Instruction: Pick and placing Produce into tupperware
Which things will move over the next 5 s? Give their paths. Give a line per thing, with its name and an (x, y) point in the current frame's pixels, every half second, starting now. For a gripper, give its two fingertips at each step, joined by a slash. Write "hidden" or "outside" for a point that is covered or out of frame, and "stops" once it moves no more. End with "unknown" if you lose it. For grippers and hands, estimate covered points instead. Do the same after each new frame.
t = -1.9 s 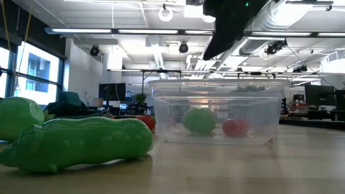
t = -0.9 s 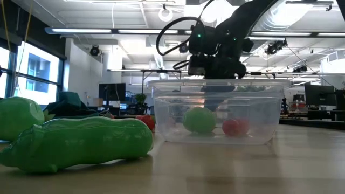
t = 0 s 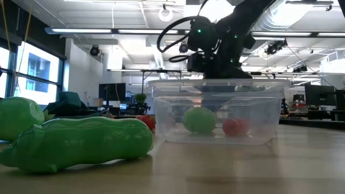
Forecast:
clear plastic container: (218, 111) (218, 111) (218, 111) (207, 110) (191, 109) (190, 109) (189, 109) (189, 109) (195, 109) (203, 110) (217, 111)
small green toy cabbage: (199, 120) (199, 120) (199, 120) (191, 120) (178, 120) (174, 120) (173, 120) (173, 120) (177, 120) (183, 120) (192, 120)
red toy cherries: (236, 127) (236, 127) (236, 127) (228, 127) (216, 127) (214, 127) (214, 128) (214, 128) (215, 127) (216, 126) (225, 126)
dark toy berry: hidden hidden hidden hidden hidden hidden (196, 116) (188, 74) (192, 64) (208, 95) (221, 111)
robot's right gripper: (206, 117)/(202, 117) (207, 117)/(201, 116) (206, 120)/(198, 117) (206, 121)/(197, 119) (206, 130)/(197, 127) (206, 130)/(200, 128) (201, 126)/(197, 125) (184, 71)/(181, 72) (196, 63)/(190, 68) (210, 105)/(203, 107) (227, 117)/(221, 117)

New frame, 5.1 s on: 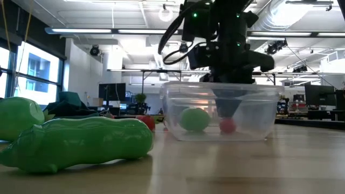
dark toy berry: (223, 112) (219, 112) (217, 114) (217, 118) (216, 122) stops
robot's right gripper: (228, 117)/(222, 117) (223, 115)/(218, 116) (220, 113)/(213, 115) (214, 100)/(209, 102) (212, 93)/(209, 94) (215, 38)/(214, 41) (245, 26)/(243, 30) (253, 47)/(250, 49) (251, 46)/(248, 48) (248, 48)/(246, 49) (248, 48)/(246, 49)

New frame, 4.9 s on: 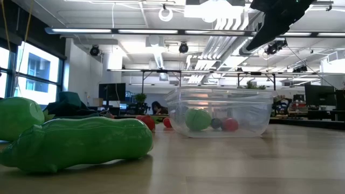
robot's left gripper: outside outside (102, 5)/outside (118, 42)/(98, 29) (123, 42)/(107, 29) (124, 52)/(108, 40) (120, 67)/(105, 56) (130, 14)/outside (108, 57)/(88, 38) (120, 61)/(111, 39) (123, 94)/(120, 85)
robot's right gripper: (248, 48)/(246, 49) (248, 48)/(246, 49) (248, 48)/(246, 49) (248, 48)/(246, 49) (248, 48)/(246, 49) (251, 37)/(246, 38) (257, 38)/(252, 40) stops

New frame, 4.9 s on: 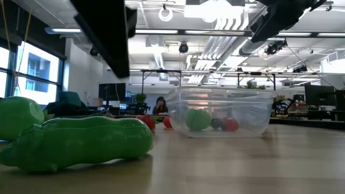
green toy pea pod: (77, 143) (77, 143) (79, 143) (81, 143) (87, 140) (96, 136) (129, 108) (178, 66) (218, 40) (216, 74) (216, 102)
robot's left gripper: (128, 81)/(125, 69) (121, 106)/(123, 98) (99, 153)/(96, 158) (108, 151)/(100, 158) (112, 150)/(107, 156) (118, 150)/(112, 155) (153, 84)/(147, 76) outside (222, 56)/(221, 54) (218, 93)/(217, 92) (215, 107)/(214, 108)

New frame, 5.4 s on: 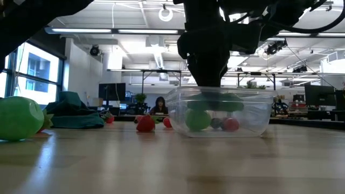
green toy pea pod: (216, 102) (216, 102) (214, 123) stops
robot's left gripper: (215, 107)/(213, 107) (215, 107)/(213, 107) (214, 107)/(212, 108) (206, 98)/(201, 95) (196, 31)/(192, 23) outside (71, 26)/(53, 12) (52, 71)/(34, 61) (54, 69)/(36, 58) (51, 77)/(28, 66) (48, 97)/(16, 90)

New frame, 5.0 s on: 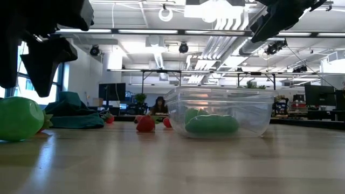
large round green toy fruit: (16, 119) (16, 119) (12, 119) (9, 119) (11, 119) (13, 119) (10, 119) (5, 119) (17, 111) (74, 74) (120, 44)
robot's left gripper: (48, 97)/(16, 90) (40, 113)/(4, 110) (39, 120)/outside (29, 121)/outside (40, 120)/outside (50, 119)/outside (38, 129)/outside (37, 129)/outside (37, 129)/outside (53, 119)/(1, 123) (163, 31)/(148, 31)

